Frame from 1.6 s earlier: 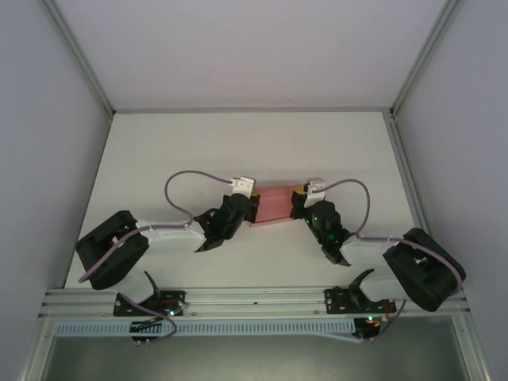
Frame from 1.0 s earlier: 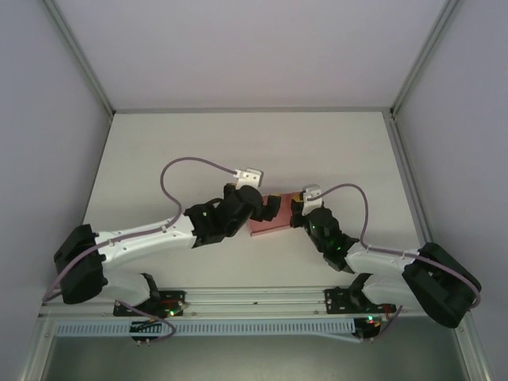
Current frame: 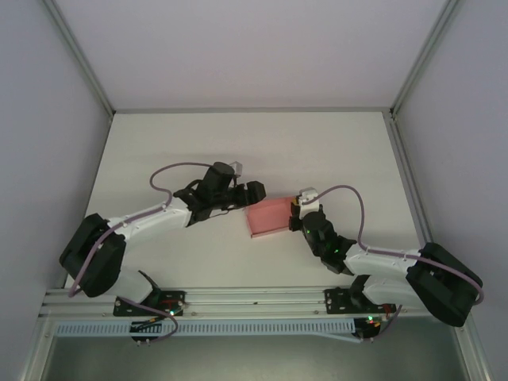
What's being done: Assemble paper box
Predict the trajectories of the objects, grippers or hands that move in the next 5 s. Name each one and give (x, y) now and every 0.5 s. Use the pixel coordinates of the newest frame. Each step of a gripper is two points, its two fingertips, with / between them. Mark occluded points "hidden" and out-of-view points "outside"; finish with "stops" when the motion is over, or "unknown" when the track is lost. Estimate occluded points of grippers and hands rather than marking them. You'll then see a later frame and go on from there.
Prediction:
robot's left gripper: (248, 197)/(265, 191) (253, 197)/(267, 191) (247, 203)/(267, 197) (255, 208)/(269, 202) (257, 204)/(272, 196) (239, 198)/(261, 196) (252, 204)/(261, 205) (252, 205)/(252, 205) (241, 203)/(268, 205) (228, 211)/(256, 209) (240, 221)/(259, 219)
robot's right gripper: (295, 199)/(296, 199) (297, 200)/(297, 200) (297, 201)/(298, 201) (300, 201)/(301, 201) (304, 200)/(304, 200) (299, 201)/(299, 201) (298, 201)/(298, 201) (292, 204)/(292, 204) (295, 216)/(300, 215) (301, 228)/(323, 225) (309, 207)/(340, 205)

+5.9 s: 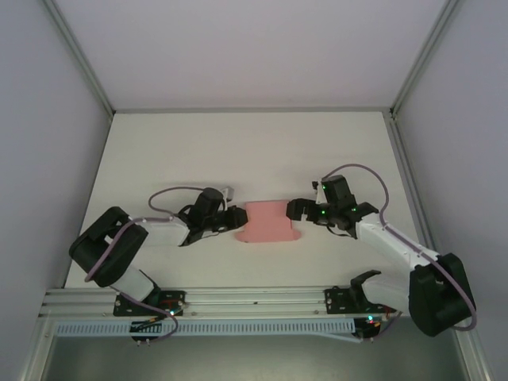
pink paper box: (268, 221) (273, 214) (277, 207) (281, 199) (284, 206) (284, 209) (279, 211) (270, 217) (267, 221) stops
robot's left gripper: (247, 217)/(249, 216) (246, 211)/(247, 210) (239, 199)/(255, 197) (264, 196)/(285, 223) (259, 195)/(277, 221) (265, 203)/(277, 225) (269, 211)/(274, 221) (256, 219)/(260, 228) (260, 217)/(264, 226) stops
robot's right gripper: (289, 209)/(312, 212) (276, 206)/(290, 211) (278, 205)/(284, 208) (287, 188)/(291, 198) (286, 201)/(292, 212) (285, 199)/(290, 210) (284, 199)/(291, 216) (313, 165)/(331, 172) (284, 195)/(290, 192) (288, 203)/(293, 201) (293, 205)/(294, 205)

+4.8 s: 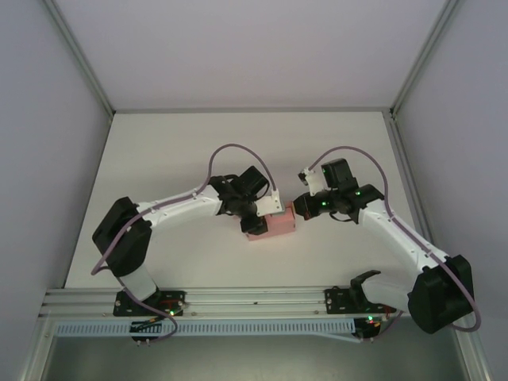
robot's left gripper: (263, 218)/(265, 227) (263, 217)/(266, 226) (265, 216)/(268, 227) (262, 211)/(268, 228) (260, 198)/(275, 224) (235, 207)/(246, 217) (241, 206)/(245, 210) (244, 205)/(244, 205) (246, 211)/(246, 211) (245, 211)/(245, 211) (253, 224)/(253, 224)
robot's right gripper: (293, 204)/(293, 204) (291, 203)/(291, 203) (297, 207)/(297, 207) (295, 210)/(295, 210) (294, 211)/(294, 211) (293, 211)/(293, 211) (293, 211)/(293, 211) (292, 211)/(292, 211) (293, 214)/(294, 214) (291, 215)/(291, 215) (297, 216)/(297, 216)

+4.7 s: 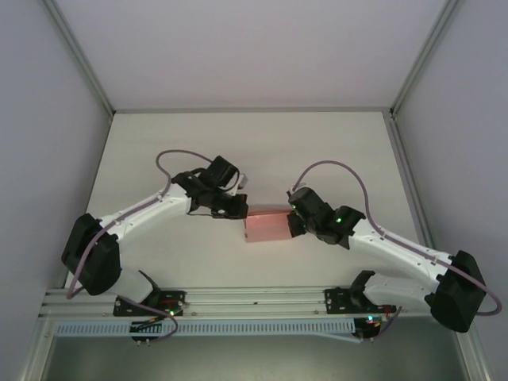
pink paper box: (268, 225) (275, 229) (284, 235) (287, 238) (288, 240) (286, 245) (285, 250) (287, 250) (289, 251) (291, 253) (291, 258)
robot's left gripper: (247, 214)/(247, 214) (254, 222)/(254, 222) (262, 224)/(262, 225) (264, 230)/(264, 230) (258, 232)/(266, 235) (253, 239)/(272, 250) (256, 223)/(278, 229) (261, 245)/(267, 246) (270, 247)/(270, 247) (267, 238)/(279, 243) (232, 198)/(260, 200)
robot's right gripper: (292, 215)/(293, 215) (298, 215)/(298, 215) (291, 219)/(309, 216) (309, 216)/(325, 219) (307, 225)/(312, 226) (307, 226)/(311, 227) (306, 230)/(309, 230) (306, 230)/(308, 231) (311, 228)/(312, 228) (308, 230)/(316, 232) (295, 222)/(320, 216)

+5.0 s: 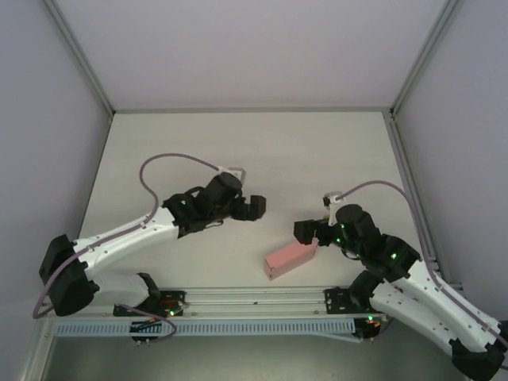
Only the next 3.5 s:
pink paper box: (291, 258) (289, 256) (288, 253) (284, 236) (276, 196) stops
robot's left gripper: (233, 199)/(261, 201) (203, 195)/(231, 195) (197, 199)/(225, 199) (194, 197)/(222, 197) (187, 195)/(216, 195) (184, 195)/(213, 193) (137, 185)/(166, 174) (131, 193)/(159, 185)
robot's right gripper: (296, 222)/(321, 216) (272, 239)/(276, 208) (292, 261)/(288, 232) (287, 248)/(286, 235) (276, 197)/(278, 187) (271, 214)/(277, 193) (326, 171)/(357, 165) (340, 187)/(367, 189)

